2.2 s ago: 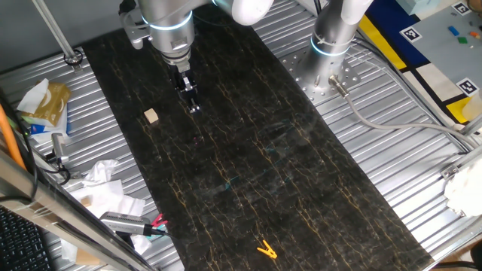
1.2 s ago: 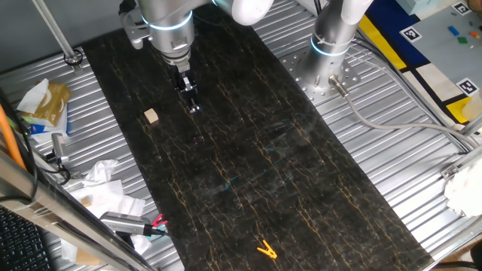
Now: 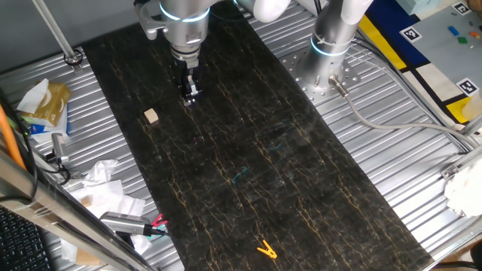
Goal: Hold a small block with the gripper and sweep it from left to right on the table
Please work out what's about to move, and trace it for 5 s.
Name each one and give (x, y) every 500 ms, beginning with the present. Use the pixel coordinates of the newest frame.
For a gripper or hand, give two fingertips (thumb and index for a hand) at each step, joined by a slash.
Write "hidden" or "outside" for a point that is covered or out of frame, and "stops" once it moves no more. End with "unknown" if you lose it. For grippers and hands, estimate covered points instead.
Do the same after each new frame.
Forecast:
human hand: outside outside outside outside outside outside outside (467, 13)/(457, 16) (471, 25)/(464, 27) (475, 45)/(475, 51) (476, 55)/(479, 65)

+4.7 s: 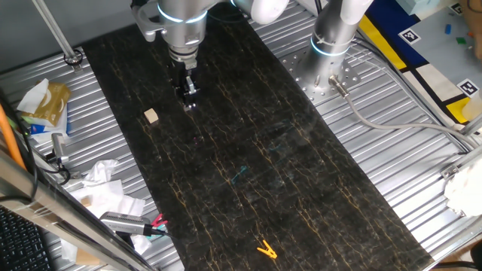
human hand: (476, 53)/(479, 62) (475, 57)/(480, 67) (475, 59)/(479, 69) (474, 60)/(478, 70) (470, 61)/(476, 72) (469, 64)/(475, 73) (470, 63)/(476, 73) (468, 62)/(475, 72) (473, 60)/(478, 69) (478, 58)/(480, 65) (479, 55)/(480, 60)
gripper: (185, 107)/(180, 97) (185, 110)/(177, 95) (185, 110)/(176, 96) (182, 111)/(174, 97) (175, 107)/(167, 93) (169, 105)/(161, 91) (166, 103)/(157, 90) (164, 104)/(156, 90) (162, 103)/(157, 94) stops

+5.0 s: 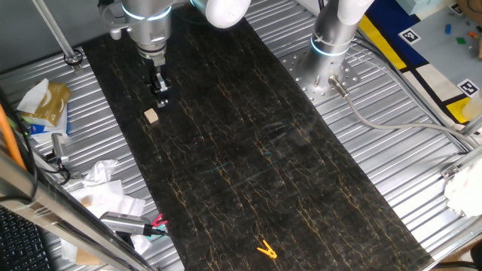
gripper: (160, 105)/(154, 96) (157, 107)/(152, 98) (155, 110)/(150, 100) (155, 111)/(149, 102) (155, 112)/(150, 103) (155, 112)/(150, 103) (155, 114)/(150, 105) (154, 112)/(149, 103) (153, 112)/(148, 103) stops

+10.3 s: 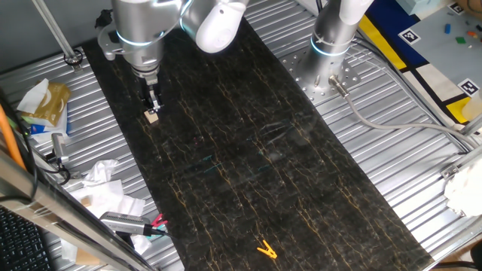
gripper: (152, 113)/(152, 113) (152, 113)/(151, 112) (154, 117)/(149, 108) (156, 120)/(147, 103) (156, 120)/(146, 102) (156, 120)/(147, 102) (156, 120)/(147, 102) (157, 118)/(147, 100) (153, 117)/(144, 103) (148, 118)/(140, 105) (147, 119)/(139, 106)

